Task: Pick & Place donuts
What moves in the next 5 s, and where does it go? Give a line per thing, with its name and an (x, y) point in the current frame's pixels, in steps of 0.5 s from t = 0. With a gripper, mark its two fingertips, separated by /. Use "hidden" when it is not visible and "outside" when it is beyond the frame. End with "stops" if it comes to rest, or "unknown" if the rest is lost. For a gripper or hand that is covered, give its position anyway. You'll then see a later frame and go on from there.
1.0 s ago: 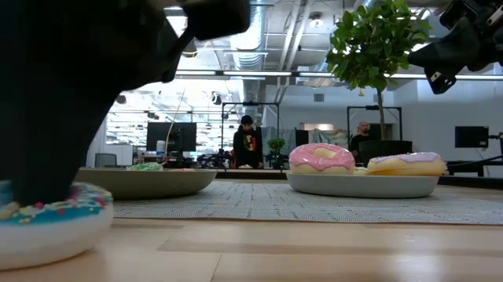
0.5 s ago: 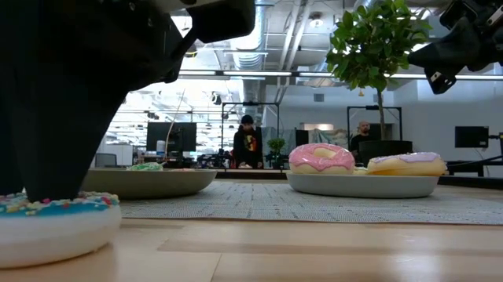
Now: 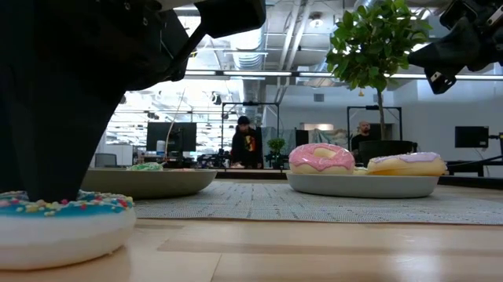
blue frosted donut with sprinkles: (52, 230) (71, 162) (91, 112) (115, 136) (140, 160) hidden hidden hidden hidden hidden hidden
robot's left gripper: (28, 215)/(46, 214) (65, 200)/(82, 198) (67, 91)/(76, 93) (111, 133)/(116, 136) (122, 153)/(128, 157) (123, 159)/(129, 164) (116, 153)/(132, 164) (165, 71)/(185, 73) (145, 32)/(163, 27) (125, 50)/(139, 41) (124, 62)/(132, 50)
robot's right gripper: (408, 62)/(408, 62) (408, 62)/(408, 62) (408, 62)/(408, 62) (408, 61)/(408, 61) (408, 61)/(408, 61) (408, 61)/(408, 61) (408, 62)/(408, 62) (408, 63)/(408, 63) (409, 66)/(409, 66) (409, 49)/(409, 49) (408, 35)/(408, 35)

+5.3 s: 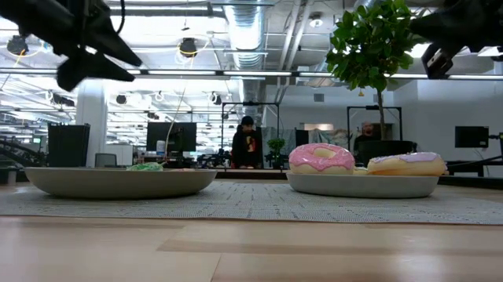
robot's left gripper: (135, 76)/(141, 63) (151, 77)/(155, 65) (137, 73)/(138, 60) (136, 86)/(137, 74) (136, 88)/(137, 77) stops
robot's right gripper: (410, 29)/(410, 29) (412, 22)/(412, 22) (412, 11)/(412, 11) (408, 13)/(408, 13) (404, 33)/(404, 33) (400, 39)/(400, 39) (400, 45)/(400, 45) stops

